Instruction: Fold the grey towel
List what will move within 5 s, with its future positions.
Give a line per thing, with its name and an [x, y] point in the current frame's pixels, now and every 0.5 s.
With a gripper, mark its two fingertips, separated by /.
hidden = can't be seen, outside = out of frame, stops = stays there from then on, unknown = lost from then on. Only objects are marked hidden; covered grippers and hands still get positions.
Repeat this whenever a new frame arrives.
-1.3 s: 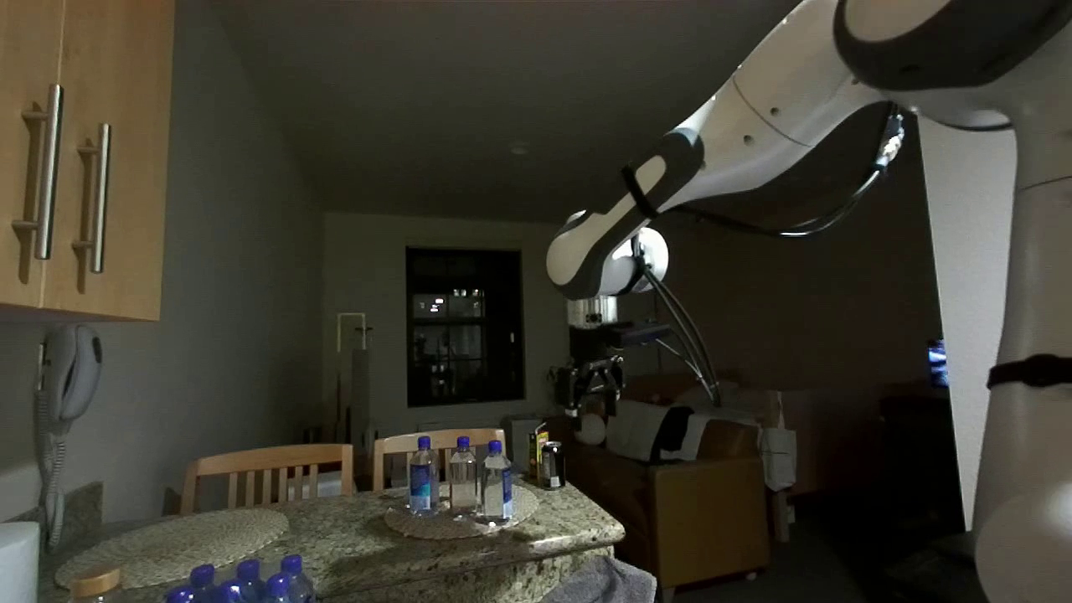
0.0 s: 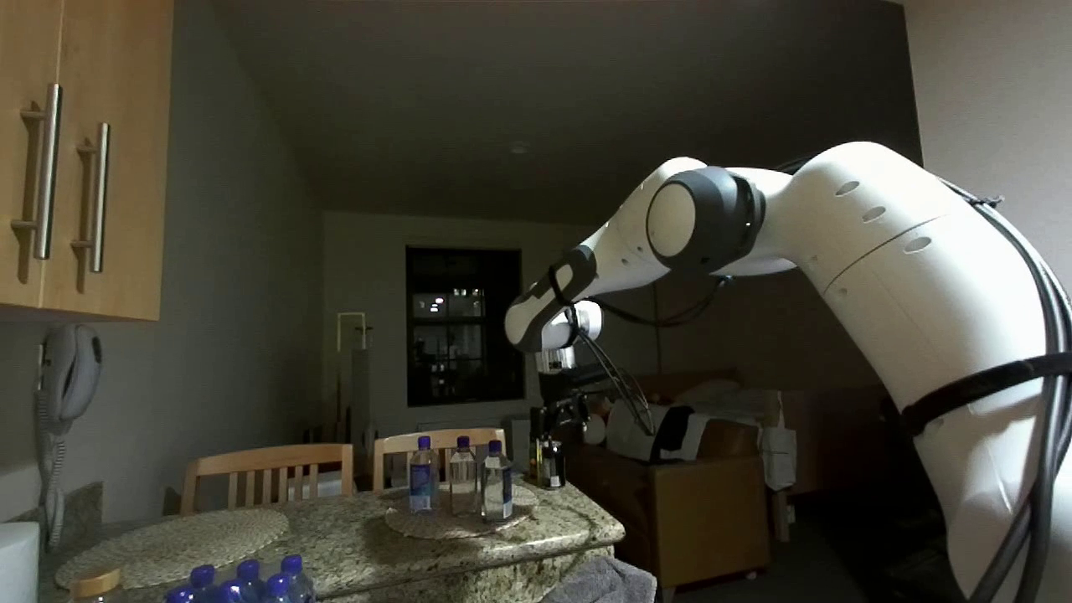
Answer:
gripper: [581, 445]/[551, 458] [597, 456]/[567, 467] [609, 460]/[578, 470] [609, 463]/[579, 474] [617, 472]/[586, 483] [627, 499]/[596, 511] [624, 531]/[593, 544] [616, 553]/[584, 568] [600, 555]/[568, 569] [595, 553]/[564, 567] [608, 554]/[578, 568]

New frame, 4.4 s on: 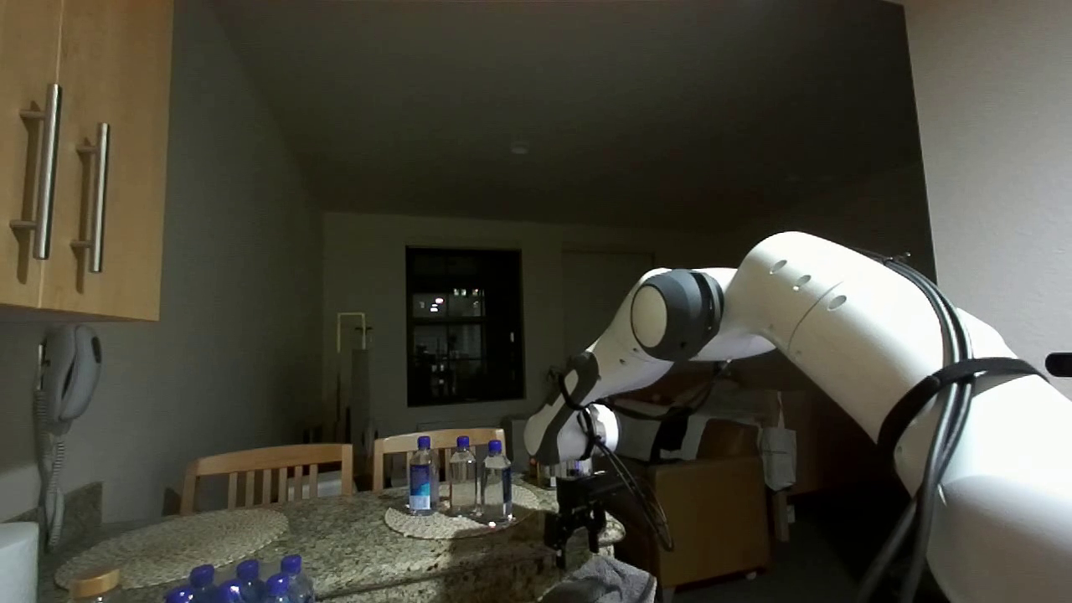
grey towel: [605, 585] [605, 585] [605, 585] [608, 588] [611, 590] [614, 589] [616, 587] [611, 577] [593, 575] [570, 582] [539, 591]
gripper: [594, 552]/[564, 566] [605, 554]/[575, 568] [618, 561]/[590, 574] [621, 575]/[594, 589] [619, 589]/[603, 597] [617, 601]/[614, 601] [619, 587]/[616, 588] [604, 562]/[602, 562] [584, 558]/[582, 558] [554, 585]/[552, 584] outside

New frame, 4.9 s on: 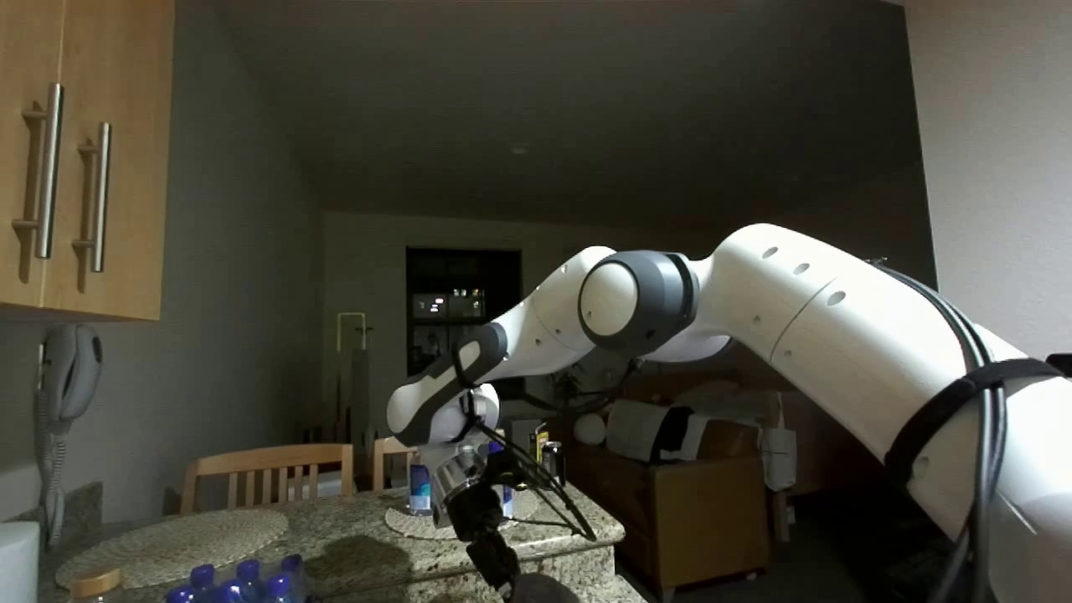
gripper: outside outside outside outside outside outside outside outside outside [399, 601]/outside [401, 578]/[335, 594]

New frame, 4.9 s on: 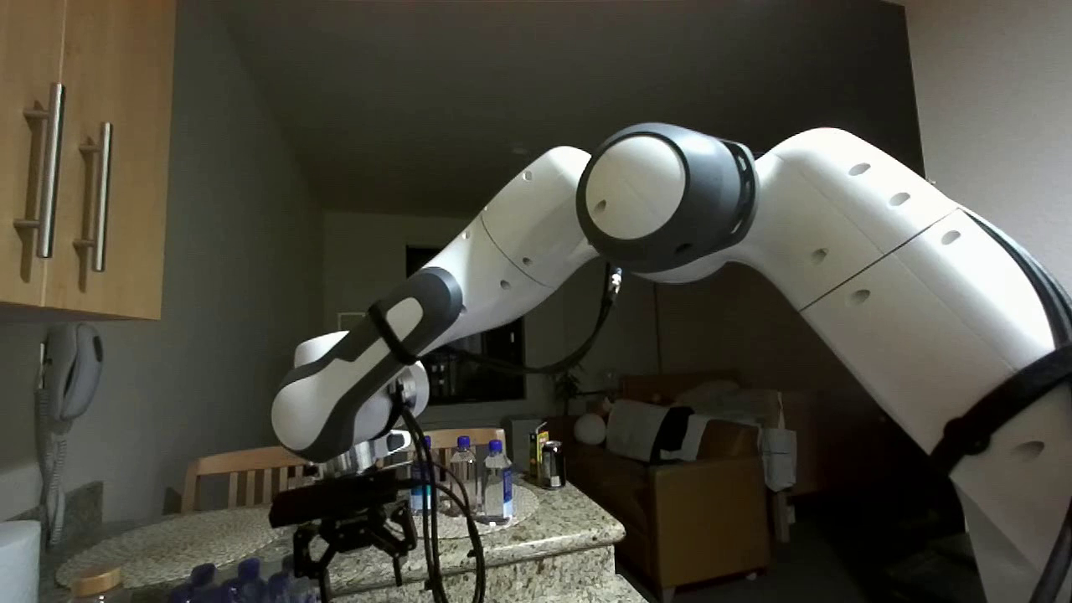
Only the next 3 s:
gripper: [399, 582]/[333, 599] [412, 554]/[350, 566] [420, 547]/[358, 558] [449, 522]/[393, 535] [494, 488]/[443, 500] [540, 461]/[493, 471] [568, 451]/[523, 461]

